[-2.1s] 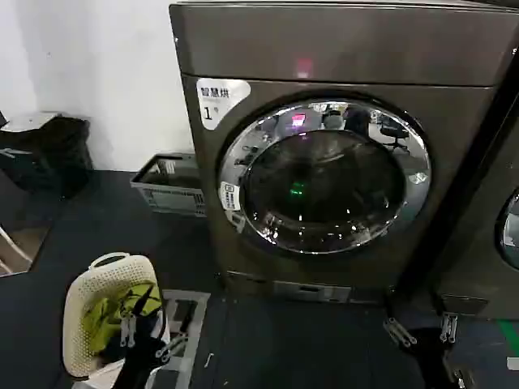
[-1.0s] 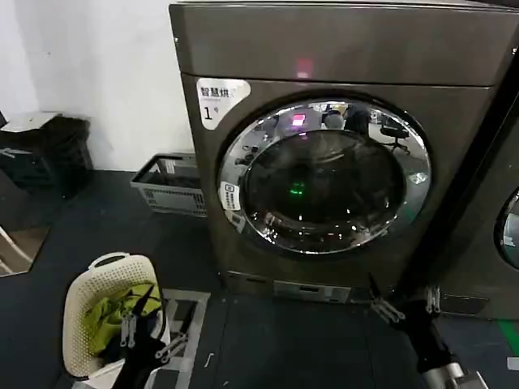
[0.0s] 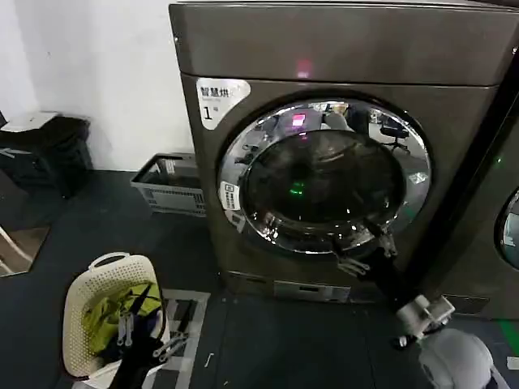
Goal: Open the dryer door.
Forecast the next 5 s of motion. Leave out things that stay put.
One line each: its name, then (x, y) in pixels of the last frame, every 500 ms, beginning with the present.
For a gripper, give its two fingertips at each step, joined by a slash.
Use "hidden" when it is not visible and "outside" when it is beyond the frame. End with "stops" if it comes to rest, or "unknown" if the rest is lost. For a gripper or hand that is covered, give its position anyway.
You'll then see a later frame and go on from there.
left gripper: (150, 284)/(191, 301) (149, 283)/(191, 300) (148, 283)/(190, 299) (148, 283)/(189, 297) (147, 282)/(188, 296) (146, 281)/(188, 296) (146, 280)/(187, 295) (146, 281)/(187, 295) (146, 281)/(187, 296) (146, 281)/(187, 295) (143, 280)/(184, 293)
right gripper: (332, 238)/(364, 219) (306, 231)/(341, 207) (279, 223)/(318, 196) (253, 216)/(295, 185) (241, 216)/(280, 184) (228, 216)/(265, 182) (218, 216)/(253, 182) (215, 215)/(248, 182) (213, 214)/(244, 183) (210, 219)/(242, 187) (215, 228)/(243, 192)

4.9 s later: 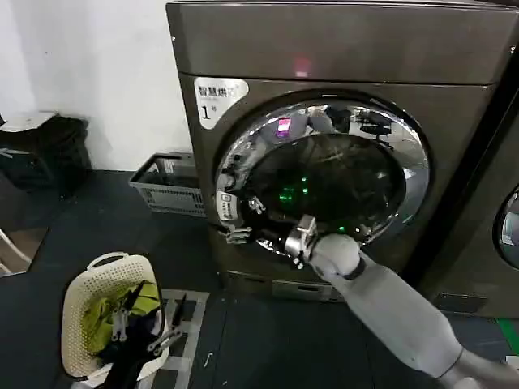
round chrome-rimmed dryer door: (322, 179) (324, 183) (324, 189) (326, 201) (331, 217) (339, 232) (345, 241) (345, 241) (362, 252) (461, 273) (487, 265)
left gripper: (144, 280)/(186, 293) (139, 277)/(180, 291) (138, 273)/(178, 289) (132, 264)/(170, 283) (133, 246)/(169, 261) (163, 220)/(195, 240) (214, 205)/(241, 232) (269, 207)/(298, 241) (321, 211)/(344, 253) (383, 229)/(410, 284) (418, 230)/(444, 287)
right gripper: (212, 226)/(242, 190) (224, 234)/(247, 198) (235, 251)/(250, 211) (253, 284)/(252, 232) (277, 316)/(267, 260) (298, 345)/(293, 277) (350, 335)/(341, 276) (427, 324)/(431, 272) outside outside outside

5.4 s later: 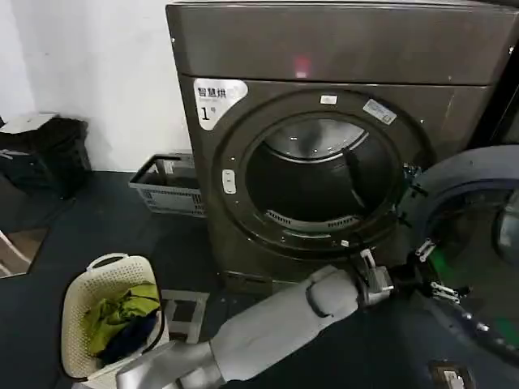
left gripper: (446, 230)/(470, 289) (435, 229)/(460, 288) (469, 235)/(500, 294) (367, 231)/(399, 283) (241, 229)/(269, 257) (173, 264)/(197, 271) (124, 300)/(146, 291) (96, 305)/(124, 292) (72, 304)/(104, 284) (66, 305)/(99, 286) (65, 306)/(97, 288)

